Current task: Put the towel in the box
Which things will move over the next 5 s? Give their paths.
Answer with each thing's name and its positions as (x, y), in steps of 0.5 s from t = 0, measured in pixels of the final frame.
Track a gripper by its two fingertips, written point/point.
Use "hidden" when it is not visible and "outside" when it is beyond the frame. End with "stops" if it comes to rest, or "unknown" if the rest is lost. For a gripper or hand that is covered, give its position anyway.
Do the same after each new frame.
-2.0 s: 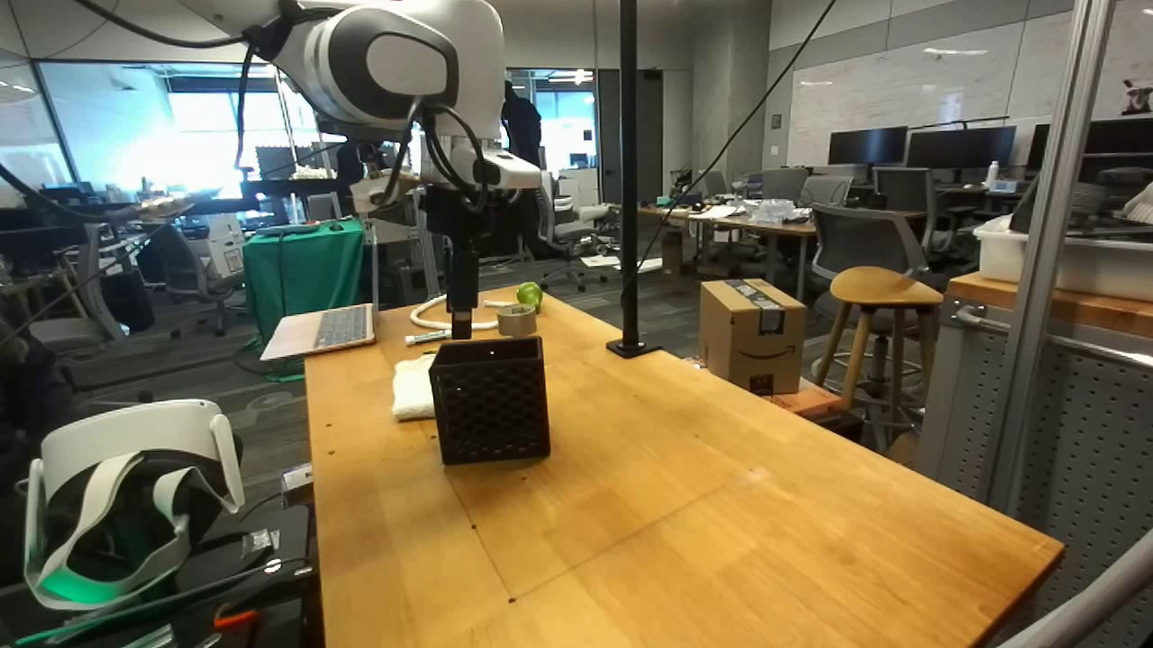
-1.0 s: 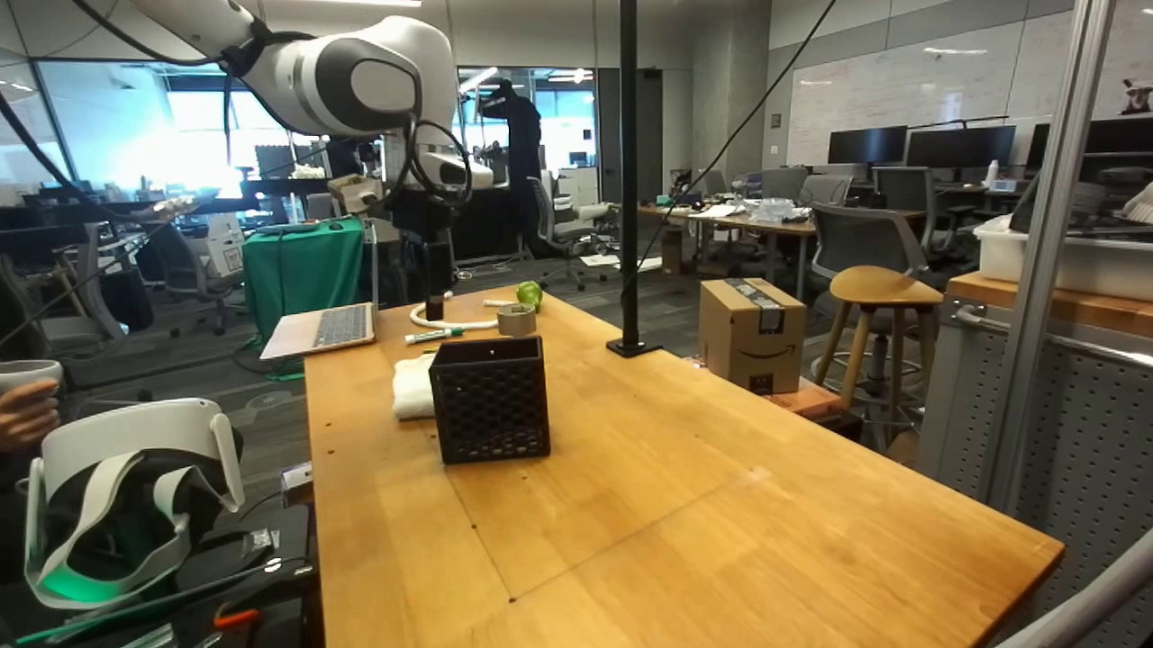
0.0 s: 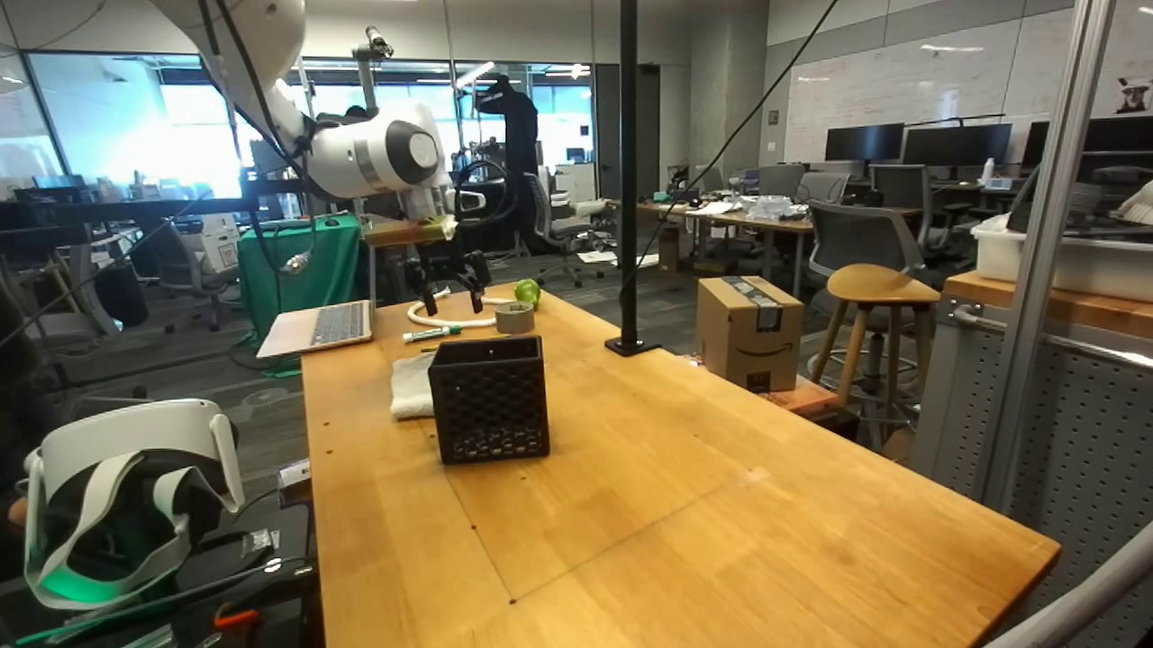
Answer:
white towel: (429, 385) (429, 385) (421, 388) (438, 369) (459, 346) (494, 302) (517, 290) (527, 269) (510, 303) (494, 338) (490, 351)
gripper: (478, 310)/(435, 313) (503, 349)/(457, 349) (463, 393)/(414, 386) (444, 406)/(416, 402) (456, 360)/(448, 360) (502, 291)/(493, 292) (525, 271)/(515, 272) (531, 242)/(521, 245) (498, 287)/(487, 290) (496, 341)/(484, 342) (508, 380)/(496, 380)

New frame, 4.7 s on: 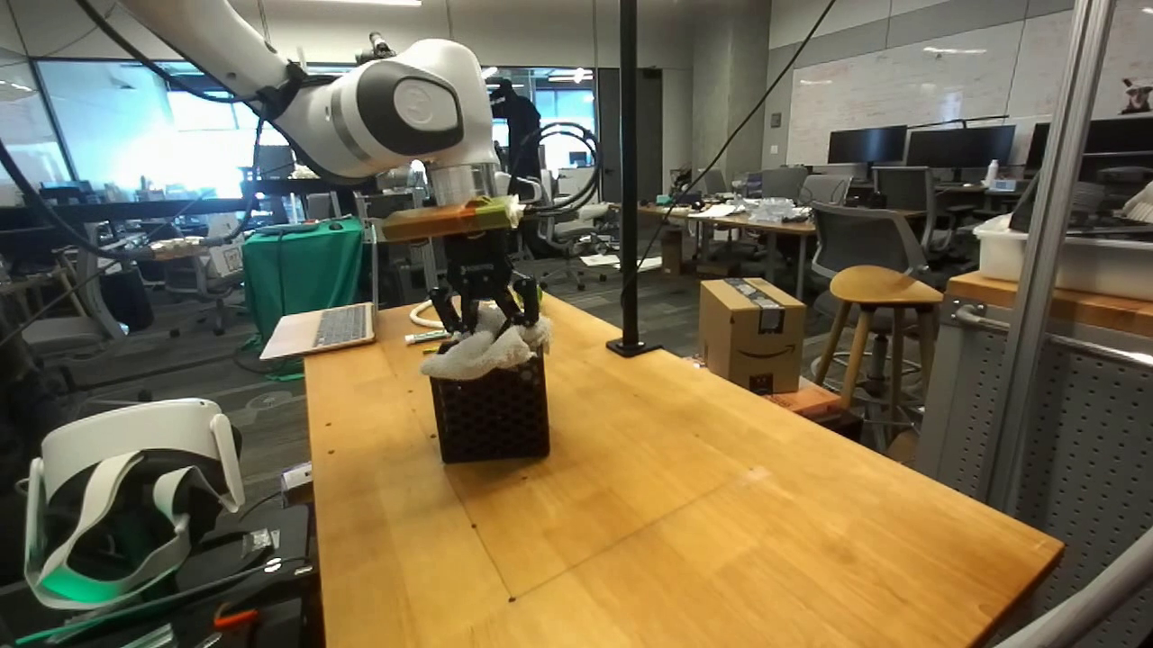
white towel: (488, 349) (491, 353) (493, 356) (504, 347) (513, 338) (515, 338) (515, 338) (512, 342) (512, 348) (515, 354) (520, 345)
black perforated box: (490, 400) (493, 400) (495, 400) (506, 392) (516, 387) stops
gripper: (501, 356)/(488, 357) (511, 380)/(499, 380) (513, 378)/(500, 378) (527, 363)/(480, 365) (550, 302)/(486, 311) (545, 280)/(503, 288) (541, 304)/(531, 306) (520, 337)/(508, 339) (512, 372)/(501, 373) (510, 401)/(499, 400) (513, 391)/(501, 390)

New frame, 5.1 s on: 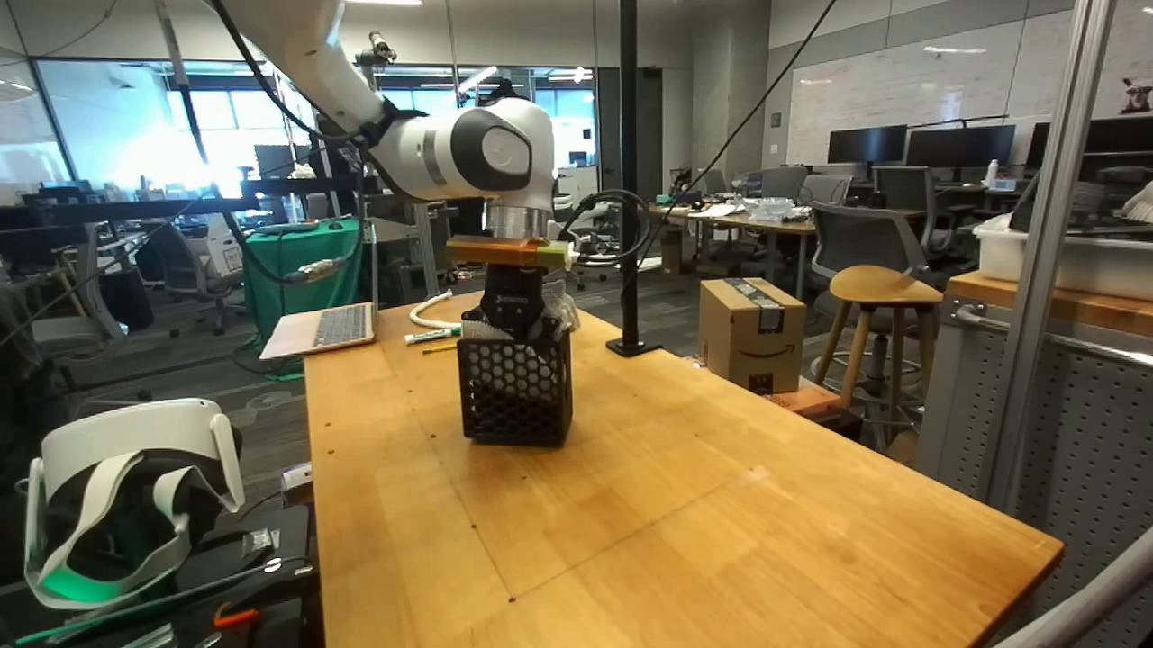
gripper: (515, 386)/(504, 385) (524, 324)/(513, 325) (525, 302)/(513, 303) (531, 255)/(521, 258) (517, 269)/(509, 272) (517, 281)/(511, 284) (532, 278)/(516, 287) (533, 285)/(506, 303) (531, 320)/(516, 328) (532, 303)/(527, 306) (533, 304)/(525, 308)

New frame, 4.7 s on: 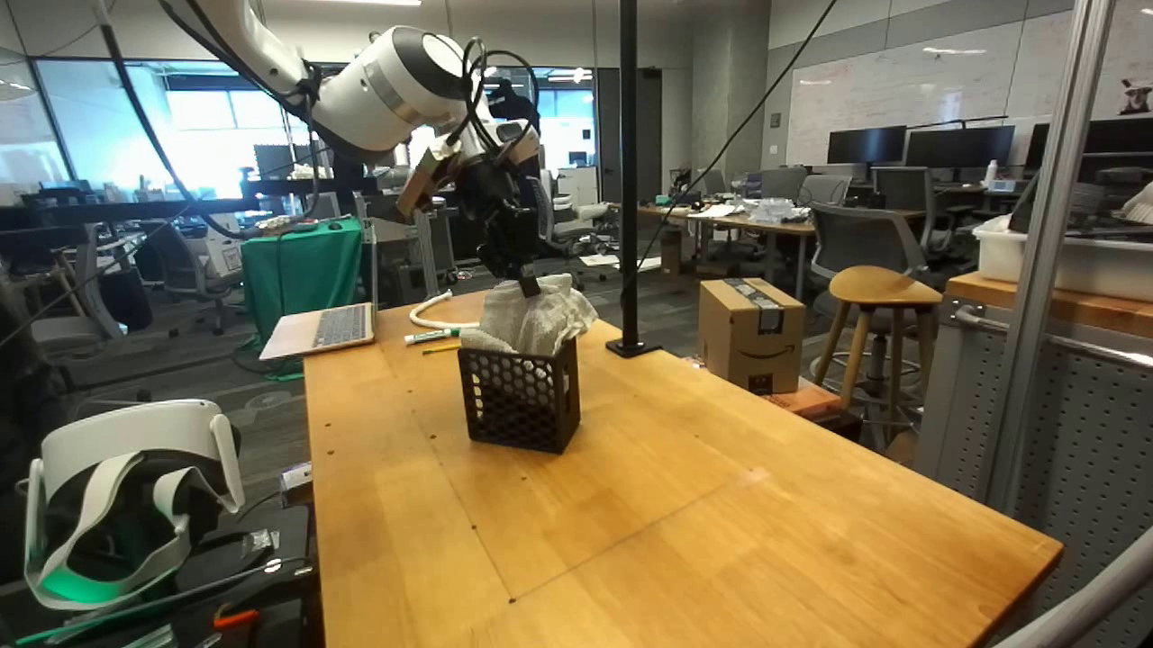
white towel: (528, 329) (528, 338) (527, 358) (519, 382) (515, 390) (516, 385) (521, 369) stops
gripper: (535, 294)/(529, 299) (530, 319)/(521, 322) (527, 355)/(514, 356) (523, 383)/(511, 383) (522, 397)/(509, 396) (526, 390)/(501, 387) (540, 343)/(492, 339) (549, 305)/(493, 307) (573, 289)/(517, 299) (579, 304)/(523, 313) (568, 317)/(540, 321)

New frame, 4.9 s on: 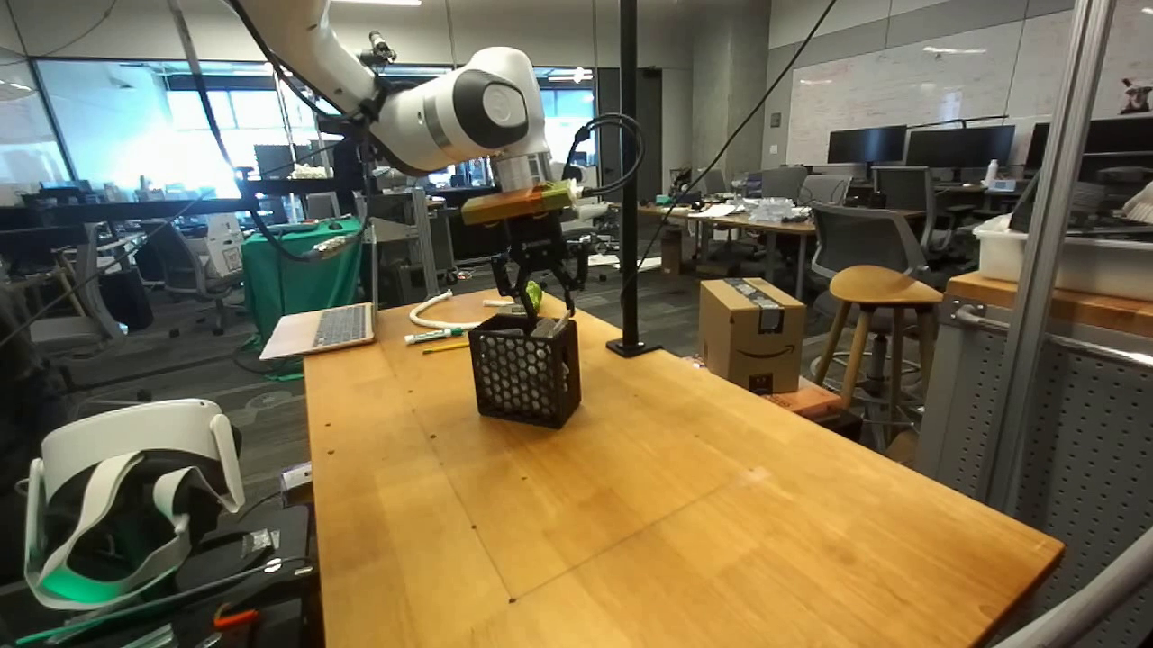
gripper: (572, 315)/(535, 321) (560, 318)/(551, 320) (561, 316)/(549, 318) (548, 305)/(536, 308) (532, 331)/(521, 333) (524, 373)/(514, 374) (525, 379)/(514, 379) (523, 380)/(512, 379) (525, 372)/(515, 372) (539, 315)/(507, 317) (544, 276)/(495, 286)

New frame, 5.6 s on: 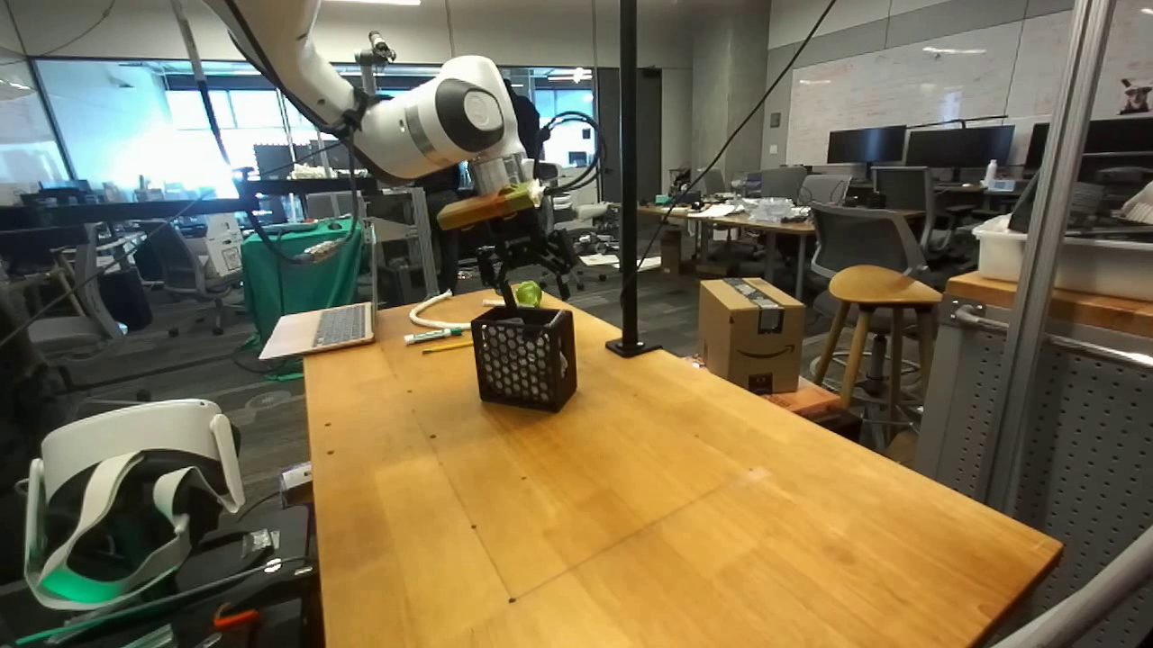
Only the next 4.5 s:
gripper: (566, 299)/(516, 309) (576, 312)/(528, 320) (566, 319)/(541, 324) (558, 322)/(548, 323) (558, 320)/(548, 322) (562, 310)/(551, 313) stops

